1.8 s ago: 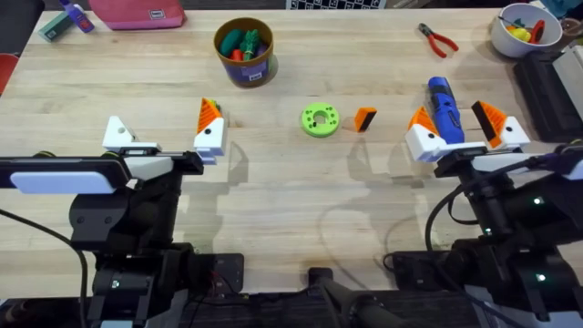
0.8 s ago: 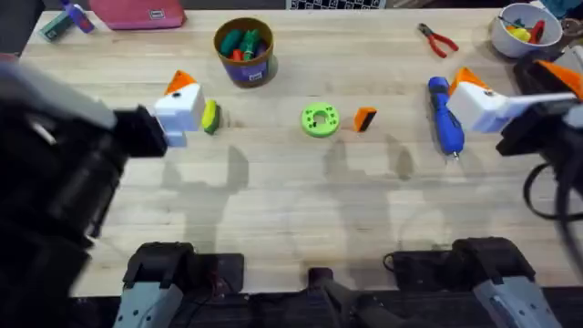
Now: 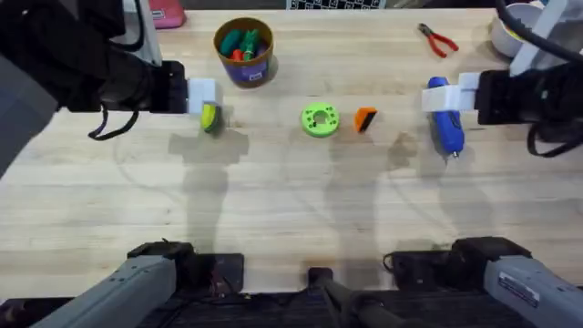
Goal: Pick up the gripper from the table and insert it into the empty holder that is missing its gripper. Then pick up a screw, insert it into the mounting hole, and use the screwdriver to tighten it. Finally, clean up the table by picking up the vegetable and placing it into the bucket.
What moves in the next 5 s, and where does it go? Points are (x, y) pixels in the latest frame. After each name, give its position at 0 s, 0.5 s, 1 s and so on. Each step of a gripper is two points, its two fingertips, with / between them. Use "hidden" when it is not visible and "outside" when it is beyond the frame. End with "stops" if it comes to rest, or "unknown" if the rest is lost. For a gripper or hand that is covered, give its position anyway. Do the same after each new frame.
left gripper: (98, 94)/(206, 97) (139, 98)/(217, 106) (166, 107)/(226, 119) (185, 112)/(215, 124) (185, 101)/(201, 110) (168, 82)/(193, 89) (138, 68)/(194, 75) (115, 52)/(206, 59) (100, 14)/(202, 18) (102, 5)/(214, 5) (111, 26)/(228, 35)

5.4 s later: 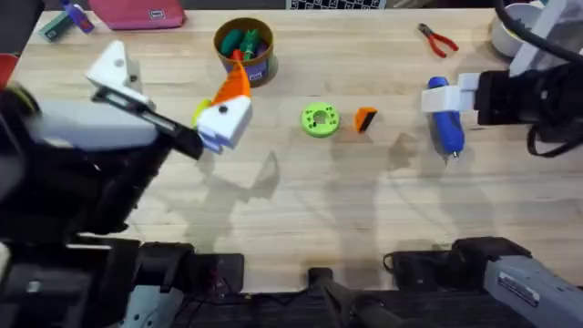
left gripper: (118, 42)/(239, 60) (173, 81)/(272, 125) (209, 103)/(289, 162) (241, 128)/(302, 198) (250, 138)/(303, 211) (248, 138)/(301, 213) (247, 138)/(300, 213) (241, 134)/(297, 203) (233, 128)/(294, 188) (228, 125)/(292, 181) (228, 125)/(292, 181)

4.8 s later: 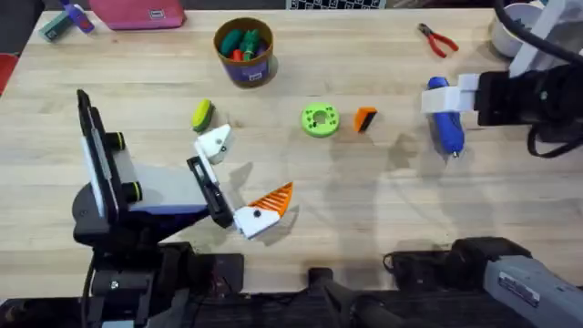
orange gripper finger: (365, 118) (365, 118) (365, 118) (365, 118) (365, 118) (365, 118) (365, 118) (367, 113) (370, 105) (344, 92) (312, 77)
right gripper: (433, 103)/(533, 100) (433, 103)/(533, 100) (433, 103)/(533, 100) (413, 104)/(503, 97) (379, 108)/(447, 95) (367, 112)/(421, 103) (354, 117)/(396, 111) (359, 112)/(386, 109) (368, 104)/(381, 104) (347, 92)/(356, 96) (318, 78)/(326, 87)

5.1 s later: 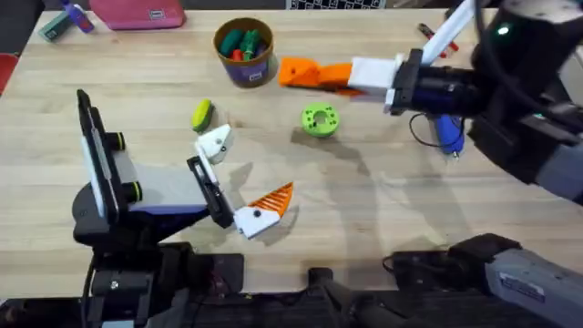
orange gripper finger: (305, 74) (294, 113) (276, 134) (261, 147) (254, 152) (248, 149) (246, 148) (240, 143) (230, 142) stops
right gripper: (312, 75)/(320, 86) (302, 111)/(310, 120) (287, 128)/(295, 137) (273, 139)/(281, 147) (266, 142)/(275, 151) (260, 139)/(269, 148) (256, 137)/(265, 146) (251, 132)/(261, 141) (237, 129)/(248, 140) (235, 128)/(246, 140) (239, 124)/(252, 139)

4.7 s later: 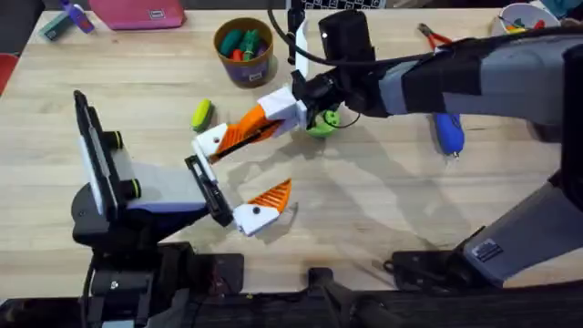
right gripper: (235, 128)/(246, 140) (241, 121)/(256, 138) (259, 113)/(282, 132) (315, 106)/(359, 112) (312, 108)/(366, 117) (297, 116)/(341, 126) (297, 120)/(331, 129) (301, 121)/(327, 129) (303, 121)/(324, 128) (307, 123)/(322, 128) (309, 124)/(319, 128)

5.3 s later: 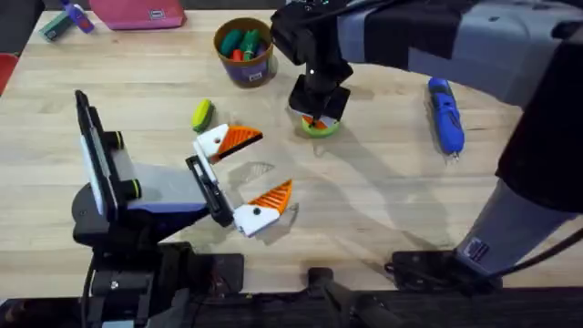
small black screw: (312, 124) (310, 103) (308, 82) (300, 78) hidden hidden hidden hidden hidden hidden hidden
right gripper: (310, 124)/(316, 127) (308, 102)/(314, 105) (307, 79)/(313, 83) (299, 75)/(306, 78) (272, 59)/(279, 61) (245, 95)/(251, 98) (222, 118)/(229, 121) (216, 131)/(223, 134) (215, 135)/(221, 137) stops

